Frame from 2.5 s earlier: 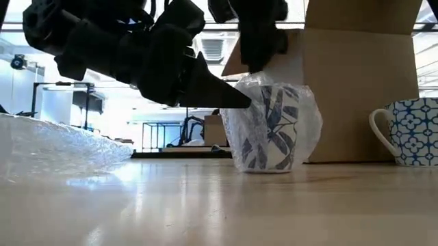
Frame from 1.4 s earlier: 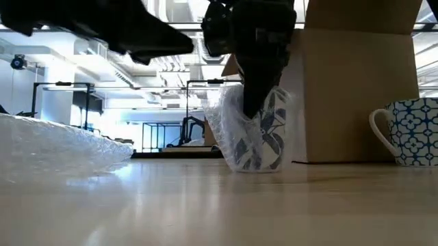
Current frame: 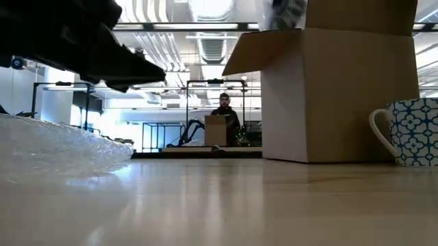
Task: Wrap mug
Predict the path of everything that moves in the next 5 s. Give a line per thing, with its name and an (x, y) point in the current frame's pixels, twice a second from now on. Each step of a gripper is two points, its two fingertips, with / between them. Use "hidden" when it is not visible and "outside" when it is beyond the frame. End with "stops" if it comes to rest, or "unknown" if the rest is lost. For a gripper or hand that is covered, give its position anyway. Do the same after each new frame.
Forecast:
cardboard box: (339, 85) (331, 84) (323, 83) (296, 82) (270, 81) stops
left gripper: (165, 76)/(126, 90) (168, 81)/(128, 94) (171, 87)/(130, 97) (174, 87)/(131, 97) (177, 88)/(131, 98) (176, 104)/(160, 106) (177, 115)/(174, 113) (178, 113)/(175, 110) (179, 110)/(176, 108) (181, 109)/(177, 107) (179, 116)/(175, 115)
right gripper: (279, 5)/(286, 0) (275, 33)/(283, 29) (270, 61)/(281, 58) outside outside outside outside outside outside outside outside

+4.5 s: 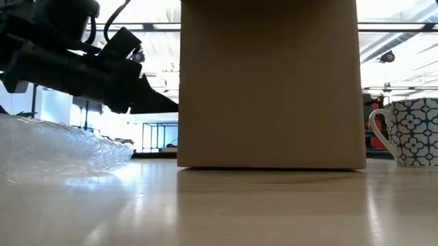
cardboard box: (270, 81) (270, 81) (265, 85) (258, 89) (255, 89) (255, 87) stops
left gripper: (181, 109)/(177, 107) (179, 116)/(175, 115) (171, 120)/(138, 124) (164, 113)/(114, 123) (159, 109)/(112, 120) (155, 111)/(110, 120) (148, 108)/(106, 115) (120, 78)/(100, 83) (103, 59)/(96, 64) outside (38, 129)/(24, 129)
right gripper: outside outside (270, 27)/(274, 28) (247, 67)/(252, 67) (248, 86)/(254, 87) (274, 74)/(280, 76) (293, 66)/(301, 69) (275, 75)/(289, 83) (264, 82)/(282, 92) (263, 82)/(281, 94) (257, 82)/(277, 93)

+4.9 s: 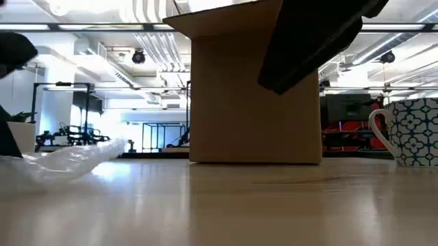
clear bubble wrap sheet: (49, 167) (86, 81) (79, 34) (74, 31) (67, 34) (72, 30) (68, 40) (70, 108) (79, 154) (205, 181) (210, 179)
left gripper: (22, 159)/(7, 159) (104, 12)/(94, 11) outside outside outside outside outside outside outside (55, 52)/(21, 57) (42, 108)/(14, 115)
right gripper: (259, 83)/(279, 94) (250, 78)/(270, 90) (221, 53)/(243, 74) (198, 20)/(219, 28) (147, 14)/(163, 18) outside outside outside (58, 195)/(66, 200) (301, 169)/(314, 172) (317, 165)/(331, 168)

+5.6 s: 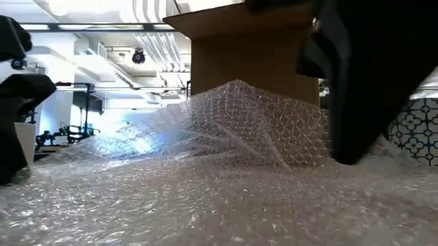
clear bubble wrap sheet: (216, 176) (201, 154) (212, 138) (250, 137) (268, 139) (275, 135) (230, 141) (185, 147) (180, 149) stops
left gripper: (26, 174)/(5, 183) (45, 70)/(32, 73) outside outside (146, 63)/(140, 58) (124, 50)/(119, 50) outside outside outside outside (15, 82)/(5, 90)
right gripper: (335, 159)/(352, 163) (263, 118)/(283, 127) (248, 131)/(268, 140) (321, 181)/(343, 184) (348, 103)/(370, 107) (218, 122)/(228, 128) (119, 83)/(134, 90) (21, 44)/(41, 51) (38, 56)/(60, 66) (45, 59)/(67, 72) (136, 60)/(155, 70)

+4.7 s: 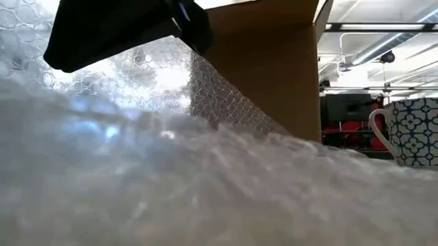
clear bubble wrap sheet: (178, 150) (178, 149) (181, 147) (188, 154) (195, 167) (192, 165) stops
blue geometric-pattern mug: (413, 132) (413, 132) (413, 132) (413, 132) (413, 132) (413, 132) (413, 132) (413, 132) (413, 132) (413, 132) (404, 125)
left gripper: outside (15, 82)/(5, 90) outside (92, 29)/(45, 55) (77, 80)/(37, 86) (83, 67)/(40, 75) (83, 66)/(40, 75) (84, 66)/(40, 76) (84, 67)/(40, 77) stops
right gripper: (45, 59)/(68, 72) (197, 61)/(213, 68) (284, 172)/(356, 183) (335, 36)/(370, 94) (352, 0)/(368, 8) (375, 12)/(387, 14) (407, 38)/(415, 38) (432, 62)/(437, 61) (425, 82)/(433, 79) (402, 105)/(411, 101) (392, 106)/(401, 102)

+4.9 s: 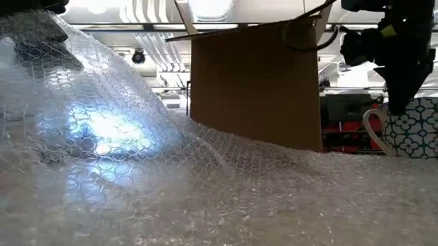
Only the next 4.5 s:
clear bubble wrap sheet: (192, 165) (187, 165) (182, 164) (178, 164) (174, 165) (171, 154) (178, 167) (184, 178) (181, 175) (200, 191)
blue geometric-pattern mug: (409, 131) (383, 101) (358, 71) (289, 89) (231, 128) (211, 139) (200, 140) (183, 133) (172, 133) (142, 132)
left gripper: (83, 68)/(40, 79) (89, 76)/(43, 85) (95, 84)/(46, 92) (99, 70)/(53, 79) (94, 51)/(56, 61) (91, 78)/(51, 83) (85, 91)/(49, 94) (82, 76)/(51, 88) (79, 45)/(61, 60) (89, 45)/(61, 64)
right gripper: (396, 115)/(404, 109) (378, 73)/(388, 73) (361, 30)/(373, 36) (293, 62)/(306, 68) (228, 131)/(240, 137) (198, 169)/(219, 164) (177, 128)/(212, 130) (261, 57)/(272, 63) (226, 84)/(234, 90) (222, 101)/(231, 107)

